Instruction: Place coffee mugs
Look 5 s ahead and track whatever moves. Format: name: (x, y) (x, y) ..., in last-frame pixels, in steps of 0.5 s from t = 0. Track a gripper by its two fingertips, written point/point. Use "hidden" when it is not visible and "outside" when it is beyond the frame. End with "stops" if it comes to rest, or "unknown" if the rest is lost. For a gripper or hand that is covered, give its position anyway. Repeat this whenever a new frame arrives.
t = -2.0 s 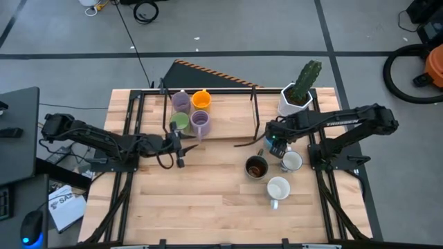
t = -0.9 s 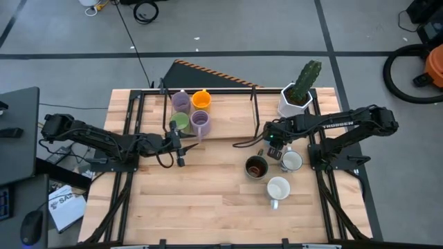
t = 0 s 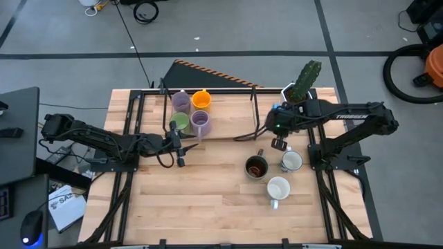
blue mug: (276, 122) (272, 133) (252, 145) (243, 131) (233, 118) (227, 109) (224, 105) stops
robot's right gripper: (273, 130)/(273, 128) (273, 142)/(273, 141) (260, 155)/(259, 154) (245, 150)/(244, 149) (232, 125)/(231, 124) (225, 114)/(225, 113) (223, 110)/(223, 109) (223, 111)/(223, 109) (221, 111)/(220, 107) stops

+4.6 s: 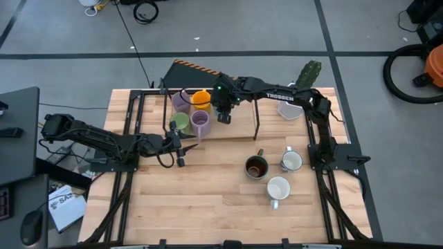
robot's right gripper: (217, 111)/(218, 107) (222, 110)/(221, 105) (231, 109)/(228, 103) (228, 110)/(226, 105) (226, 110)/(226, 109) (224, 110)/(224, 109) (221, 111)/(221, 109) (222, 115)/(220, 109) (223, 116)/(221, 109) (223, 115)/(221, 105) (226, 132)/(225, 122)

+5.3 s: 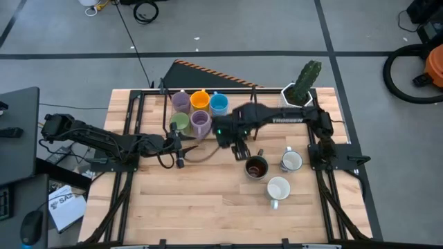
dark gray mug: (256, 167) (256, 167) hidden hidden (253, 163) (245, 157) (240, 133) (240, 112) (240, 105) (239, 103) (238, 101)
robot's right gripper: (234, 149)/(231, 138) (243, 173)/(240, 162) (251, 183)/(250, 173) (253, 182)/(253, 174) (253, 178)/(253, 176) (251, 173)/(250, 171) (244, 145)/(244, 143) (245, 122)/(245, 119) (245, 113)/(245, 111) stops

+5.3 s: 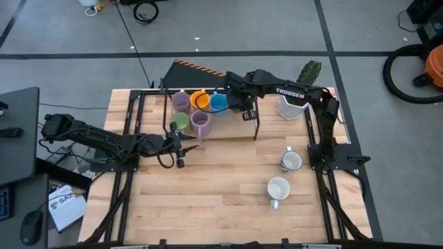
plain white mug: (278, 190) (278, 190) (278, 190) (278, 190) (278, 190) (278, 190) (275, 189) (266, 182) (252, 174) (239, 159) (229, 138)
robot's right gripper: (242, 108)/(240, 102) (245, 114)/(244, 107) (243, 127)/(242, 120) (245, 160)/(243, 152) (260, 178)/(258, 171) (273, 180)/(272, 172) (273, 178)/(272, 173) (264, 172)/(263, 171) (251, 164)/(251, 163) (237, 151)/(236, 150) (226, 126)/(226, 124)

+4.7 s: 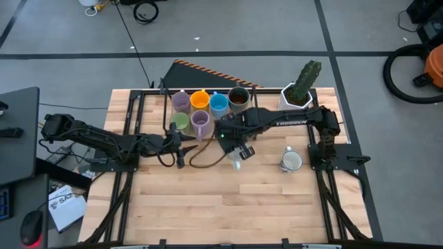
plain white mug: (234, 151) (226, 129) (224, 128) (224, 127) (223, 125) (223, 124) stops
robot's right gripper: (233, 142)/(232, 140) (225, 120)/(224, 119) (224, 120)/(223, 118) (224, 118)/(224, 117) (224, 116)/(222, 113) (221, 113)/(219, 107) (227, 112)/(226, 106) (232, 124)/(233, 118) (236, 128)/(238, 122) (232, 119)/(233, 113) (234, 119)/(235, 113)

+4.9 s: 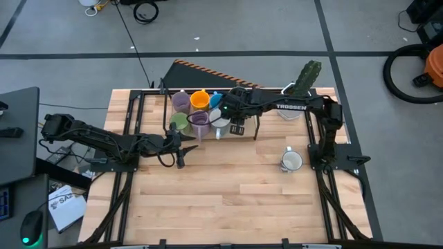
white patterned mug with dark rim: (291, 160) (291, 160) (291, 160) (291, 160) (291, 161) (288, 166) (287, 169) stops
robot's right gripper: (234, 118)/(235, 112) (246, 145)/(246, 139) (275, 159)/(276, 152) (295, 149)/(299, 144) (286, 147)/(290, 143) (278, 157)/(280, 153) (272, 169)/(273, 164) (270, 186)/(272, 180) (272, 180)/(276, 175) (276, 179)/(280, 174) (276, 176)/(277, 173)

